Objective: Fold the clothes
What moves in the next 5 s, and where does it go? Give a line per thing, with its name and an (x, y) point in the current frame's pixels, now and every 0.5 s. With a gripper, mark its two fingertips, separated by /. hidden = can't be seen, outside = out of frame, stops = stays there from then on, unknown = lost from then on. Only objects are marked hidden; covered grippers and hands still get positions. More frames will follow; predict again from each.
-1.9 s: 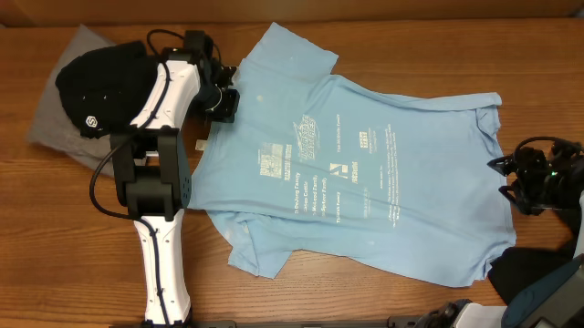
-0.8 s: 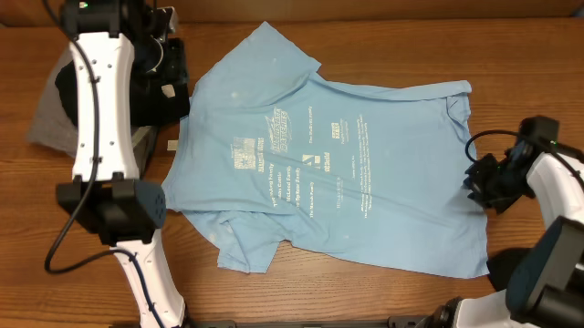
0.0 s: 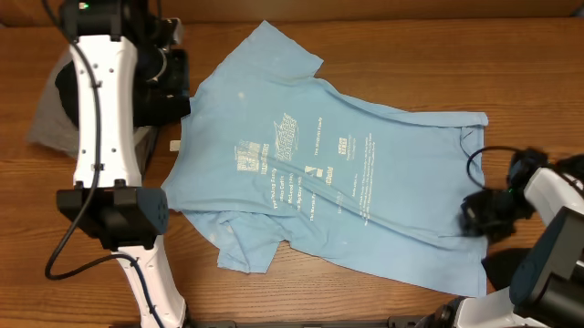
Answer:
robot's left gripper: (175, 98)/(192, 97) (229, 126)/(243, 128) (242, 143)/(257, 147) (242, 140)/(259, 144) (243, 138)/(261, 142) (230, 152)/(246, 154) (187, 160)/(197, 160) (173, 169)/(188, 166) (219, 232)/(235, 228) (231, 258)/(232, 258) (194, 261)/(194, 260)
robot's right gripper: (462, 223)/(464, 227) (481, 113)/(491, 126) (467, 118)/(475, 133) (473, 112)/(478, 122) (502, 52)/(503, 82) (467, 98)/(472, 127) (478, 107)/(495, 138) (450, 150)/(474, 177) (443, 151)/(469, 178) stops

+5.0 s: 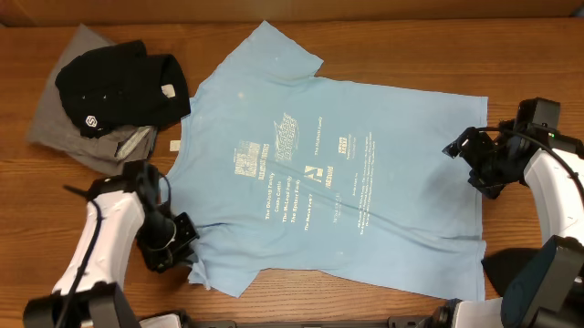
robot's left gripper: (194, 261)/(194, 260) (190, 268)/(190, 268) (182, 263)/(202, 246) (167, 193)/(204, 175) (191, 163)/(229, 157) (205, 161)/(240, 159) (226, 142)/(229, 141) (214, 128)/(216, 128) (216, 95)/(221, 95) (229, 102)/(229, 102) (219, 82)/(219, 82)
robot's right gripper: (443, 152)/(469, 179) (444, 151)/(470, 179) (455, 135)/(469, 149) (447, 138)/(449, 140) (455, 113)/(456, 114) (456, 99)/(460, 105) (484, 63)/(490, 70) (452, 84)/(459, 91) (441, 90)/(448, 96) (440, 95)/(447, 102) (439, 103)/(447, 110)

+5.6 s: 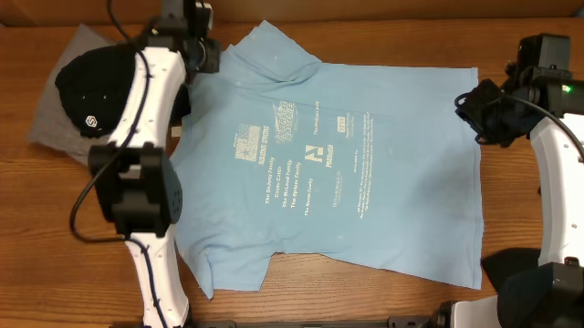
robot's left gripper: (196, 55)/(209, 56) (148, 80)/(168, 82) (186, 160)/(193, 159) (194, 244)/(210, 238) (206, 288)/(222, 280) (201, 291)/(217, 283) (203, 295)/(213, 290) (205, 287)/(206, 286) (202, 265)/(202, 265) (201, 230)/(201, 230) (201, 200)/(201, 200)
robot's right gripper: (457, 112)/(472, 125) (448, 130)/(468, 147) (440, 136)/(461, 153) stops

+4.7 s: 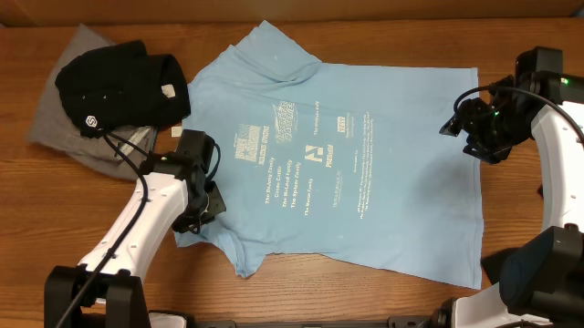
robot's left gripper: (202, 218)/(202, 218) (198, 197)/(207, 193) (222, 206)/(235, 204) (245, 231)/(263, 234) (242, 251)/(253, 251) (243, 249)/(243, 249) (237, 246)/(254, 247) (243, 255)/(244, 255) (241, 227)/(241, 227) (252, 196)/(252, 196) (201, 208)/(227, 206)

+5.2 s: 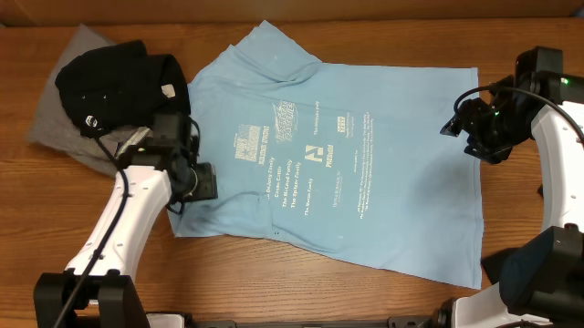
robot's left gripper: (186, 192)/(212, 188) (202, 184)/(222, 186) (209, 188)/(218, 189) (210, 190)/(210, 190) (189, 186)/(189, 186) (158, 183)/(187, 181) (152, 219)/(179, 209) (178, 230)/(197, 220) (182, 233)/(185, 232) (164, 240)/(164, 240) (155, 241)/(161, 238)
robot's right gripper: (441, 133)/(464, 149) (441, 133)/(464, 149) (441, 133)/(464, 149) (441, 133)/(464, 149) (441, 133)/(464, 149) (441, 133)/(464, 149) (442, 131)/(465, 147) (442, 127)/(466, 144) (441, 126)/(466, 144) (457, 143)/(487, 168) (448, 178)/(473, 199)

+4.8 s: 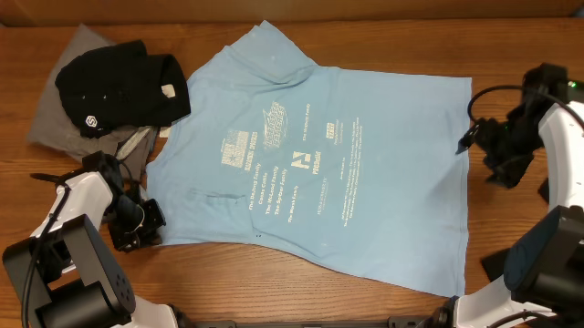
light blue printed T-shirt: (318, 163) (318, 163) (318, 163) (318, 163) (318, 163) (319, 162) (321, 158) (326, 152) stops
robot's left gripper: (159, 241)/(159, 241) (158, 239)/(165, 235) (154, 213)/(169, 206) (153, 215)/(171, 206) (158, 211)/(170, 205) (175, 204)/(187, 199) (181, 196)/(195, 191) (183, 196)/(196, 190) (175, 204)/(189, 199) (164, 209)/(186, 200) (161, 209)/(186, 199)
robot's right gripper: (457, 155)/(486, 180) (443, 185)/(466, 206) (434, 179)/(457, 201) (437, 186)/(459, 208) (465, 133)/(470, 139) (449, 118)/(449, 119) (454, 96)/(454, 96) (457, 79)/(459, 83) (515, 46)/(525, 62) (478, 141)/(491, 162) (462, 230)/(472, 251)

